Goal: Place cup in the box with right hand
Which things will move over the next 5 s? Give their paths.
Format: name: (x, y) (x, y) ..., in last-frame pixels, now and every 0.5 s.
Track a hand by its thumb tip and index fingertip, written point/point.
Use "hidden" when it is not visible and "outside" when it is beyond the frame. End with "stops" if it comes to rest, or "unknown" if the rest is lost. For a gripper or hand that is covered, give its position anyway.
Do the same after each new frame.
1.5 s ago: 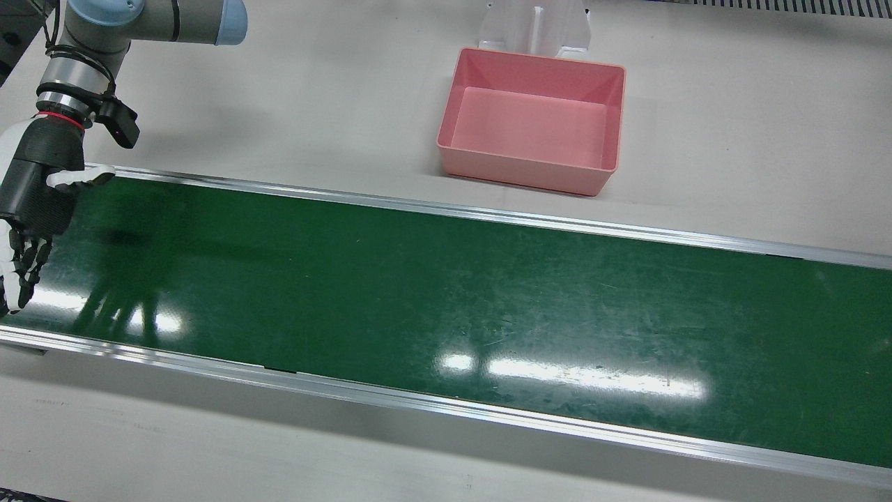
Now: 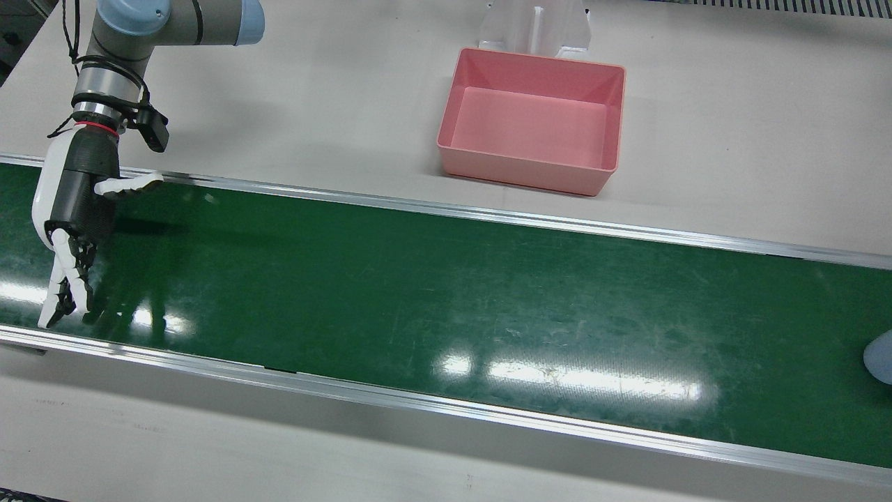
blue plastic cup: (889, 357) (800, 339) (712, 321) (621, 304) (526, 291) (430, 278) (335, 265) (259, 248) (182, 231) (169, 199) (265, 143)
five-fingered robot hand: (162, 179)/(84, 312) (171, 179)/(95, 313) (181, 179)/(107, 314) (190, 179)/(118, 315) (197, 178)/(127, 315) (199, 175)/(128, 311) (200, 173)/(129, 307) (193, 185)/(138, 294) (186, 197)/(146, 281) (214, 183)/(190, 253) (303, 124)/(294, 197)

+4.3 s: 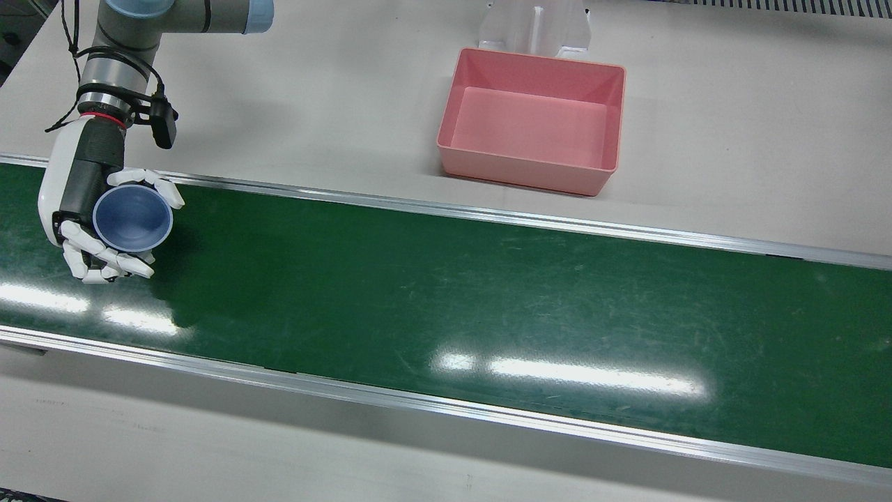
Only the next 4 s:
blue plastic cup: (134, 220) (230, 164) (326, 107) (431, 64) (480, 66) (476, 95) (471, 123) (470, 135) (470, 135)
five-fingered robot hand: (181, 205)/(152, 273) (271, 146)/(256, 217) (360, 87)/(360, 161) (457, 41)/(468, 112) (483, 25)/(492, 105) (443, 24)/(444, 129) (402, 23)/(396, 153) outside outside

